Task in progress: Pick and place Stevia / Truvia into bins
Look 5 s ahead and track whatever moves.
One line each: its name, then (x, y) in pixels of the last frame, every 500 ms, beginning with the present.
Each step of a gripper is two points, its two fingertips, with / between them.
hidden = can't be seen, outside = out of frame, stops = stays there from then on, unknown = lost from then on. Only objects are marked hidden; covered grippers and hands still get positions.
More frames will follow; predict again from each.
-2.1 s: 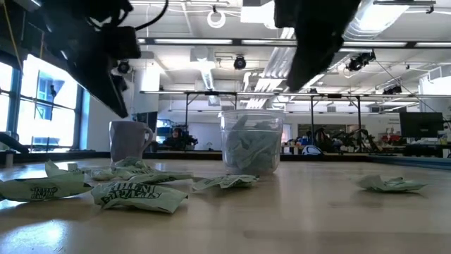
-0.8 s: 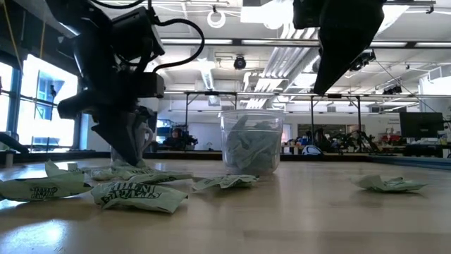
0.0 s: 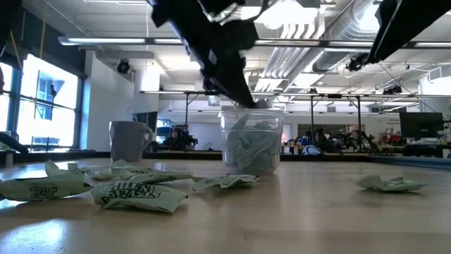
green sweetener packet: (259, 105) (259, 127) stops
green sweetener packet: (123, 166) (123, 166) (123, 166) (123, 167) (138, 156) (195, 118) (246, 102) (245, 126) stops
green sweetener packet: (136, 173) (136, 173) (136, 173) (136, 173) (136, 173) (136, 173) (136, 173) (136, 173) (136, 173) (140, 173) (168, 150)
robot's left gripper: (254, 105)/(255, 104) (172, 98)/(167, 95) (125, 147)/(110, 149) (131, 160)/(113, 160) (126, 174)/(121, 175) (208, 78)/(208, 78) (251, 110)/(252, 109) (167, 81)/(166, 72) (152, 139)/(157, 133) (134, 177)/(143, 177) (167, 167)/(167, 167)
robot's right gripper: (378, 58)/(369, 63) (379, 62)/(368, 62) (348, 71)/(343, 71) (328, 76)/(330, 77) (328, 79)/(330, 80) (363, 72)/(356, 72) (376, 64)/(367, 65) (379, 67)/(366, 65) (374, 100)/(359, 96) (362, 99)/(353, 97) (343, 98)/(342, 95)

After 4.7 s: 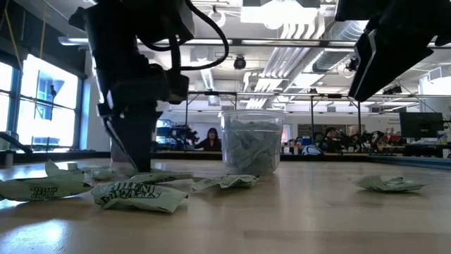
green sweetener packet: (142, 173) (185, 134) (233, 89) (247, 114) (251, 120) stops
green sweetener packet: (94, 173) (94, 173) (94, 173) (94, 173) (94, 173) (94, 173) (94, 173) (97, 173) (108, 172) stops
green sweetener packet: (63, 171) (63, 171) (63, 171) (63, 171) (63, 171) (63, 171) (63, 171) (61, 172) (54, 172) stops
robot's left gripper: (143, 175)/(148, 177) (188, 136)/(188, 136) (242, 82)/(242, 82) (254, 106)/(259, 98) (160, 81)/(162, 64) (108, 139)/(85, 138) (114, 160)/(86, 160) (113, 173)/(99, 173) (134, 152)/(133, 152) (144, 128)/(154, 121) (106, 177)/(133, 175)
robot's right gripper: (357, 100)/(350, 97) (328, 81)/(334, 82) (318, 72)/(329, 74) (328, 73)/(334, 75) (341, 69)/(340, 70) (333, 73)/(320, 74) (323, 82)/(317, 84) (316, 87)/(313, 89) (325, 94)/(320, 94) (334, 99)/(330, 97) (336, 101)/(331, 97)

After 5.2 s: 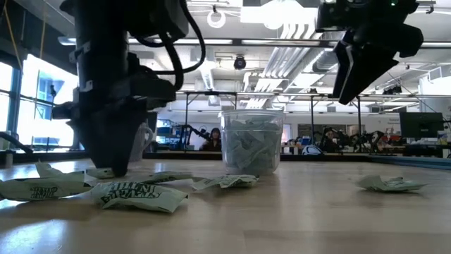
green sweetener packet: (108, 172) (210, 118) (254, 117) (263, 117) (266, 115) stops
green sweetener packet: (390, 184) (390, 184) (390, 184) (390, 184) (390, 184) (390, 184) (390, 184) (378, 182) (316, 121) (260, 101) (248, 120)
robot's left gripper: (109, 186)/(123, 188) (211, 129)/(211, 129) (268, 101)/(269, 101) (243, 124)/(254, 118) (239, 64)/(248, 54) (175, 49)/(182, 45) (134, 73)/(141, 72) (112, 77)/(119, 75) (92, 104)/(100, 96) (84, 122)/(89, 107) (67, 112)/(54, 95)
robot's right gripper: (342, 103)/(335, 98) (344, 80)/(342, 79) (371, 69)/(374, 71) (369, 68)/(372, 70) (374, 70)/(367, 73) (410, 136)/(362, 138) (429, 197)/(368, 185) (391, 207)/(374, 202) (321, 113)/(321, 113) (244, 107)/(244, 108) (271, 93)/(265, 96)

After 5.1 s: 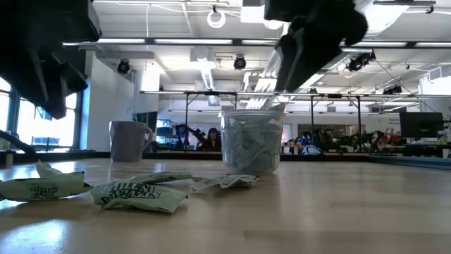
green sweetener packet: (54, 172) (54, 172) (68, 174) (133, 131) (234, 90) (246, 120) stops
green sweetener packet: (160, 179) (160, 179) (160, 179) (160, 179) (160, 179) (160, 179) (160, 179) (160, 179) (179, 132) (199, 86) (247, 105)
robot's left gripper: (61, 116)/(40, 102) (68, 161)/(20, 158) (80, 182)/(57, 184) (132, 136)/(131, 136) (236, 94)/(236, 94) (256, 126)/(257, 125) (221, 85)/(222, 79) (173, 137)/(163, 131) (170, 186)/(162, 191) (198, 94)/(198, 94) (249, 106)/(250, 105)
robot's right gripper: (287, 92)/(277, 93) (330, 90)/(310, 88) (349, 95)/(329, 93) (393, 87)/(370, 86) (397, 73)/(383, 76) (393, 74)/(380, 76) (383, 79)/(366, 76) (397, 121)/(364, 114) (395, 119)/(364, 113) (380, 111)/(357, 105) (367, 107)/(355, 104)

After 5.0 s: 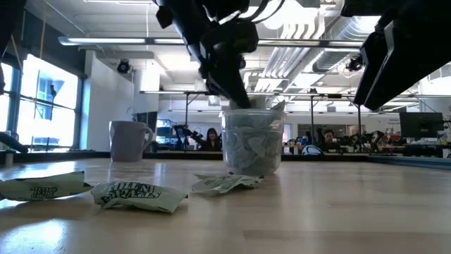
green sweetener packet: (247, 105) (250, 109) (250, 109) (250, 109) (250, 116) (250, 123) stops
green sweetener packet: (44, 188) (44, 188) (44, 188) (43, 181) (119, 157) (213, 129) (252, 119) stops
robot's left gripper: (249, 106)/(250, 105) (185, 67)/(182, 54) (60, 147)/(45, 130) (43, 202)/(39, 206) (172, 135)/(172, 135) (253, 87)/(253, 87) (255, 125)/(257, 123) (229, 61)/(233, 48) (162, 92)/(127, 64) (176, 108)/(146, 79) (147, 192)/(100, 195)
robot's right gripper: (367, 107)/(355, 104) (370, 98)/(328, 95) (357, 105)/(319, 101) (363, 110)/(324, 105) (360, 96)/(341, 91) (361, 83)/(356, 83) (364, 85)/(358, 86) (374, 88)/(362, 87) (387, 88)/(364, 86) (403, 92)/(371, 90) (392, 89)/(365, 87)

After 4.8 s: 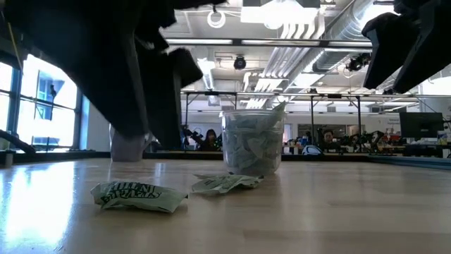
green sweetener packet: (139, 196) (151, 193) (188, 162) (225, 132) (249, 112) (250, 113) (250, 113) (250, 113) (250, 115) stops
green sweetener packet: (219, 184) (219, 184) (220, 183) (221, 181) (221, 181) (221, 181) (216, 178) (203, 172) (214, 147) (231, 117) (249, 89)
robot's left gripper: (169, 149)/(127, 136) (153, 204)/(134, 210) (183, 95)/(183, 95) (248, 105)/(248, 105) (247, 92)/(249, 89) (206, 86)/(200, 65) (220, 175)/(221, 173) (209, 187)/(209, 188) (222, 79)/(222, 79) (246, 121)/(247, 121) (246, 85)/(247, 82)
robot's right gripper: (395, 90)/(367, 88) (390, 89)/(364, 87) (382, 92)/(361, 84) (357, 94)/(349, 89) (352, 97)/(346, 92) (349, 92)/(334, 86) (363, 89)/(341, 87) (355, 90)/(339, 85) (320, 94)/(315, 86) (311, 89)/(311, 88) (308, 81)/(299, 82)

